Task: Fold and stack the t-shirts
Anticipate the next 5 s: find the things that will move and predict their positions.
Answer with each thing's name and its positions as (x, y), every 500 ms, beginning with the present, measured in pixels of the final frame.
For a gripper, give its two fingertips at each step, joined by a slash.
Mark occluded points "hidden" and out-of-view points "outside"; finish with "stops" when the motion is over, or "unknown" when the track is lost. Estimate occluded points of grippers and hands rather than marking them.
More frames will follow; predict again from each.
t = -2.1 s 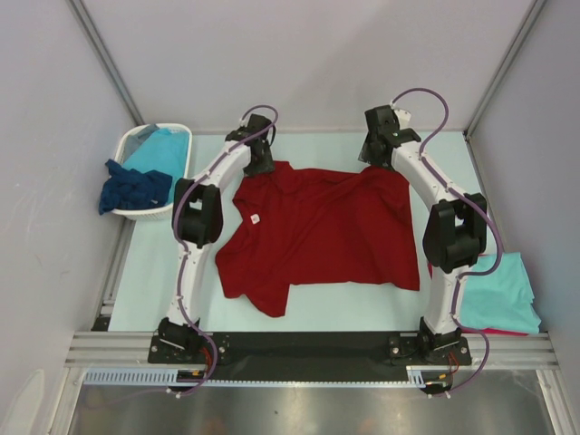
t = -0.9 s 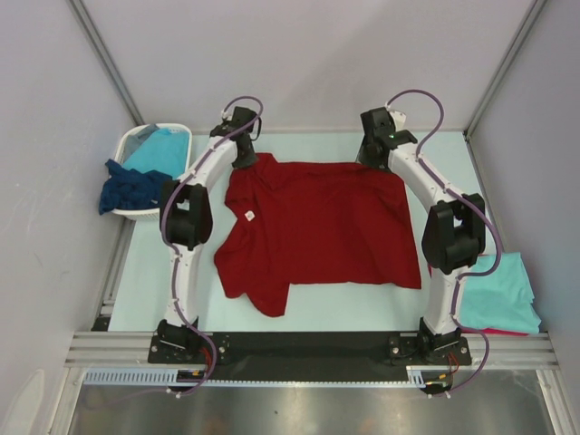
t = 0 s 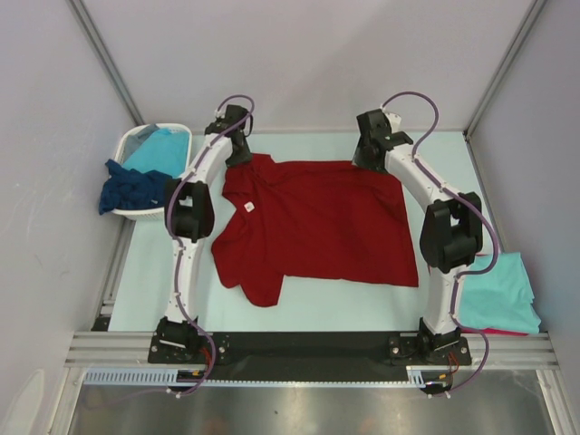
robot's left gripper: (236, 167)/(245, 164) (253, 196)/(263, 194) (244, 219)/(253, 218) (243, 230)/(252, 229) (242, 261)/(251, 261) (243, 281)/(252, 281) (247, 291)/(258, 291) (249, 295)/(260, 295) (252, 294)/(261, 294) (254, 293)/(261, 293) (258, 294)/(258, 294)
robot's right gripper: (362, 165)/(378, 170) (338, 173)/(353, 176) (311, 179)/(325, 181) (332, 208)/(347, 209) (360, 228)/(376, 230) (371, 249)/(388, 252) (372, 273)/(389, 276) (372, 272)/(388, 275) (372, 266)/(388, 269) (373, 273)/(384, 276) (375, 275)/(379, 276)

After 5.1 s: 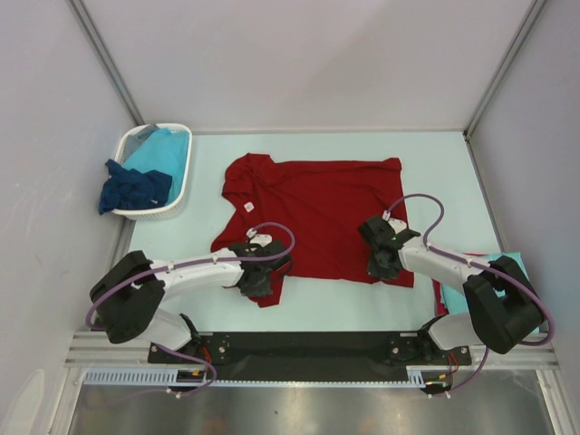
red t-shirt: (314, 226) (313, 232) (314, 238) (316, 244) (317, 250) stops
robot's left gripper: (258, 294)/(258, 294) (260, 300)/(260, 300) (248, 318)/(248, 318) (239, 309)/(260, 312) (251, 233)/(275, 232) (261, 187)/(281, 184) (262, 199)/(280, 196) (263, 217)/(280, 215) (264, 226)/(281, 224) (265, 229)/(283, 227) (265, 231)/(282, 230)
robot's right gripper: (376, 276)/(377, 276) (372, 286)/(372, 286) (383, 304)/(383, 304) (370, 295)/(398, 300) (370, 230)/(389, 236) (372, 180)/(382, 184) (378, 175)/(388, 179) (376, 175)/(386, 179) (383, 194)/(395, 198) (387, 190)/(393, 192) (386, 191)/(391, 193)

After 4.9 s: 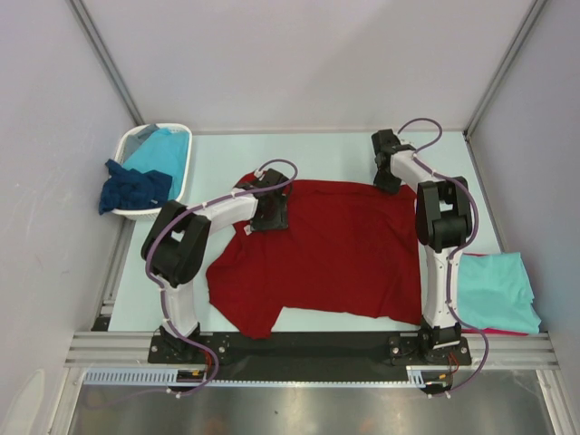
robot's left gripper: (265, 231)/(282, 230) (266, 231)/(283, 230) (266, 232)/(283, 231) (266, 232)/(282, 231) (262, 234)/(280, 233) (260, 245)/(275, 244) (266, 250)/(266, 250) stops
robot's right gripper: (385, 191)/(392, 193) (389, 190)/(389, 190) (388, 174)/(388, 174) (387, 174)/(387, 174) (387, 174)/(387, 174) (387, 174)/(387, 174) (387, 175)/(387, 175) (388, 171)/(388, 171) (383, 169)/(395, 174) (376, 173)/(389, 177) (374, 176)/(386, 180)

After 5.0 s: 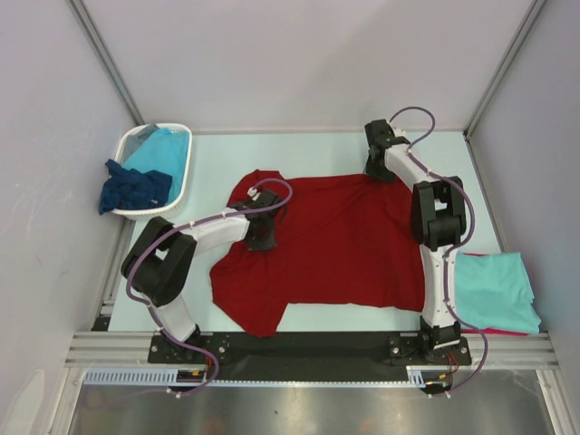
robot's right gripper: (375, 178)/(387, 182) (370, 172)/(382, 176) (376, 158)/(388, 164) (375, 167)/(389, 172) (368, 153)/(385, 158) (376, 176)/(386, 179) (376, 172)/(385, 175) (375, 172)/(383, 174) (375, 166)/(384, 169) (377, 159)/(387, 162) (376, 156)/(388, 161)

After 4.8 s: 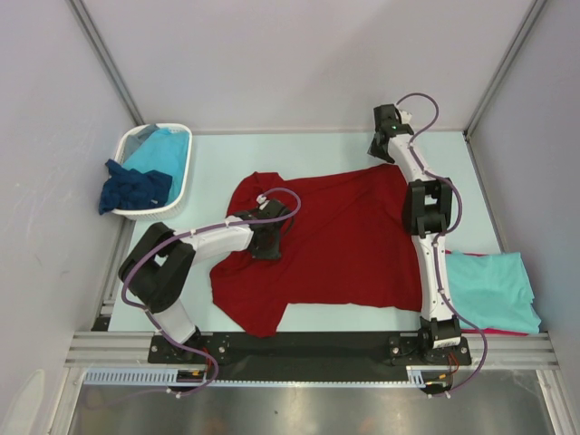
robot's left gripper: (267, 258)/(273, 258) (267, 258)/(274, 258) (268, 258)/(275, 258) (272, 236)/(282, 237) (275, 231)/(285, 231) (265, 212)/(274, 210) (266, 211)/(275, 210) (270, 199)/(280, 198) (273, 204)/(279, 203) (272, 200)/(272, 200) (264, 163)/(264, 163)
robot's right gripper: (377, 156)/(388, 160) (377, 165)/(390, 169) (389, 199)/(391, 199) (369, 226)/(374, 227) (371, 237)/(375, 238) stops

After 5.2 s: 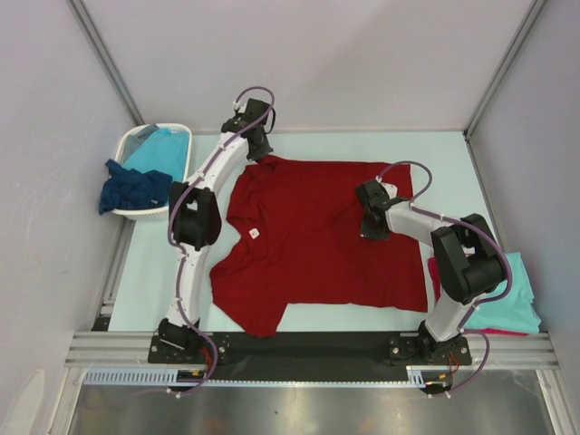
robot's left gripper: (261, 158)/(261, 158) (247, 162)/(247, 162) (236, 159)/(254, 152) (243, 175)/(269, 168) (252, 213)/(271, 210) (256, 226)/(273, 225) (258, 230)/(274, 229) (268, 243)/(269, 243) (268, 258)/(268, 258) stops
robot's right gripper: (372, 237)/(372, 237) (371, 238)/(371, 238) (370, 238)/(370, 238) (361, 214)/(363, 215) (357, 175)/(359, 175) (366, 168)/(368, 169) (368, 173)/(370, 174) (371, 175)/(371, 175) (372, 174)/(372, 174) (381, 172)/(381, 172) (389, 169)/(389, 169)

